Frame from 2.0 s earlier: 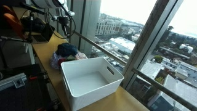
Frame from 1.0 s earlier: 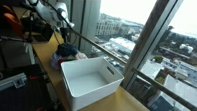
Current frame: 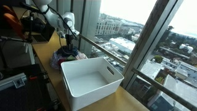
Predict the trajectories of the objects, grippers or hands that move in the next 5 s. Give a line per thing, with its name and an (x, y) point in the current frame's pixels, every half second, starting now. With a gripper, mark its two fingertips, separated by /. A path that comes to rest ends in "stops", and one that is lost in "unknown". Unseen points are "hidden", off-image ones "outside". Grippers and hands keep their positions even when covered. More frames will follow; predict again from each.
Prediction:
dark blue garment: (68, 51) (73, 47) (85, 41) (100, 42) (111, 37) (117, 38) (101, 51) (92, 63) (87, 75) (85, 81) (85, 81)
gripper: (70, 51)/(69, 50) (76, 43)/(76, 42) (90, 32)/(90, 31) (105, 33)/(105, 32) (119, 24)/(118, 23) (126, 12)/(125, 12) (108, 34)/(108, 33) (97, 51)/(96, 50) (93, 47)/(92, 42) (79, 38)/(77, 34) (68, 43)/(66, 39)

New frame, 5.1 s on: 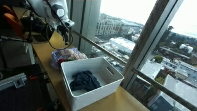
purple checkered garment: (62, 57) (62, 57) (62, 58) (64, 58) (68, 53) (74, 41) (79, 38) (84, 50) (84, 65) (81, 74) (81, 76)
pink garment: (76, 55) (76, 55) (76, 56) (78, 56) (82, 51) (87, 39) (94, 35) (101, 47) (102, 62) (94, 74) (88, 82)
gripper: (67, 45)/(65, 41) (65, 52)/(63, 48) (64, 62)/(62, 58) (65, 60)/(64, 58) (73, 50)/(73, 49) (76, 31)/(76, 31) (90, 11)/(90, 11) (106, 14)/(106, 14) (92, 49)/(92, 49) (88, 62)/(88, 60) (92, 46)/(91, 40)

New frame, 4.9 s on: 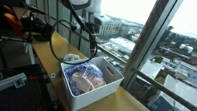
small white cloth: (71, 58) (71, 58) (71, 58) (72, 58) (71, 58) (70, 57) (71, 43) (90, 35) (95, 56) (93, 68) (96, 70)
gripper: (92, 53)/(92, 47) (84, 38)/(82, 32) (75, 46)/(72, 41) (72, 58)/(69, 54) (73, 65)/(70, 62) (70, 59)/(68, 57) (72, 41)/(71, 40) (90, 32)/(90, 31) (95, 56)/(94, 54) (94, 60)/(92, 56) (89, 39)/(86, 36)

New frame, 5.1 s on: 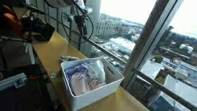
small white cloth: (97, 71) (97, 71) (97, 71) (97, 71) (97, 71) (97, 71) (97, 71) (97, 71) (97, 71) (98, 72) (101, 73)
grey-beige towel: (70, 60) (70, 60) (70, 60) (71, 61) (71, 61) (71, 61) (69, 58) (76, 48) (93, 43) (108, 44) (108, 52)
gripper: (86, 39)/(82, 36) (77, 50)/(73, 47) (75, 62)/(71, 59) (77, 68)/(74, 64) (78, 68)/(75, 65) (76, 65)/(75, 64) (70, 56)/(70, 56) (75, 38)/(75, 38) (97, 32)/(97, 32) (117, 32)/(117, 32) (107, 40)/(107, 40)

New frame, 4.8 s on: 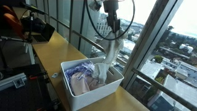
small white cloth: (100, 73) (102, 74) (104, 76) stops
grey-beige towel: (112, 47) (101, 59) (92, 69) stops
red plush radish: hidden hidden hidden hidden hidden hidden hidden hidden hidden (72, 58) (89, 49)
gripper: (115, 34)/(115, 34) (97, 53)/(97, 53) (95, 66)/(94, 63) (88, 49)/(85, 44) (73, 48)/(70, 44) (68, 57)/(65, 53) (67, 64)/(64, 60) (69, 69)/(66, 66) (70, 70)/(68, 68) (72, 56)/(71, 55) (90, 46)/(89, 45)

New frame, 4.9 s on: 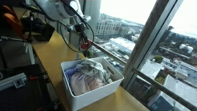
red plush radish: (86, 47) (107, 60) (98, 75) (98, 74) (98, 75) (97, 76) stops
brown plush animal: (78, 63) (78, 63) (78, 63) (78, 63) (78, 63) (78, 63) (78, 63) (78, 64) (78, 62) (79, 52) (88, 42)
gripper: (87, 46)/(86, 45) (108, 58)/(107, 57) (96, 75)/(95, 73) (99, 69)/(97, 65) (101, 44)/(97, 41) (86, 48)/(82, 45) (80, 57)/(77, 54) (78, 67)/(75, 64) (75, 62)/(74, 60) (74, 48)/(73, 48) (86, 38)/(85, 37)

